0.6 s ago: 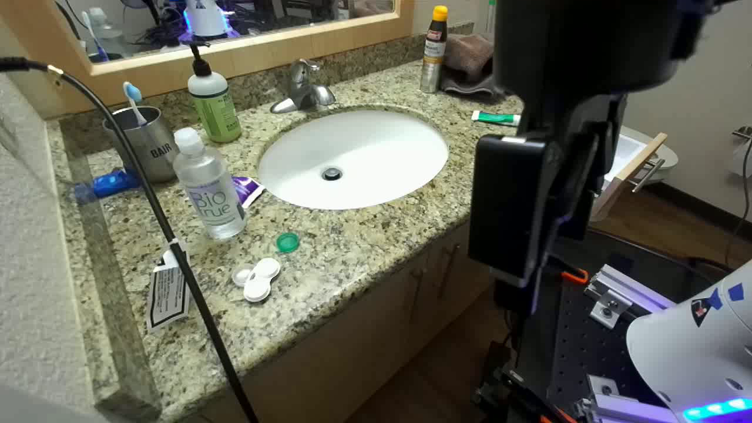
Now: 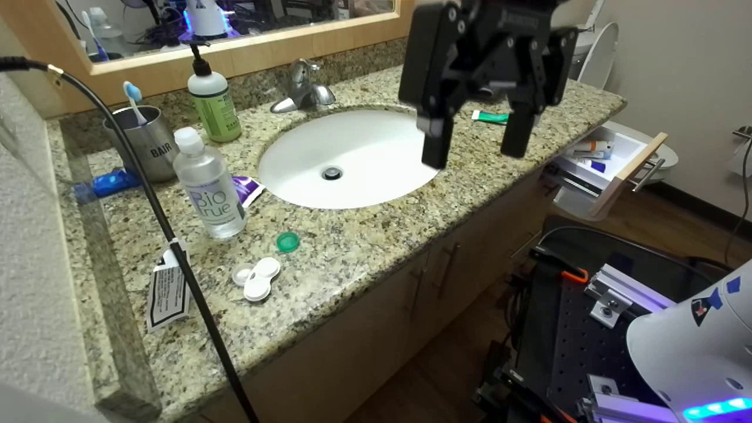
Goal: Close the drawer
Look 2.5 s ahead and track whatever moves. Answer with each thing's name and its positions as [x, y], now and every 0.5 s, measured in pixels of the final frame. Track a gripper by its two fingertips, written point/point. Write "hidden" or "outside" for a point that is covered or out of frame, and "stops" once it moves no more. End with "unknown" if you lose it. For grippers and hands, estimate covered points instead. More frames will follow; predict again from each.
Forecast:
gripper: [507, 155]/[439, 166] [519, 100]/[461, 83] [528, 104]/[472, 83] [533, 90]/[488, 66] [611, 106]/[566, 90] [627, 139]/[583, 125]

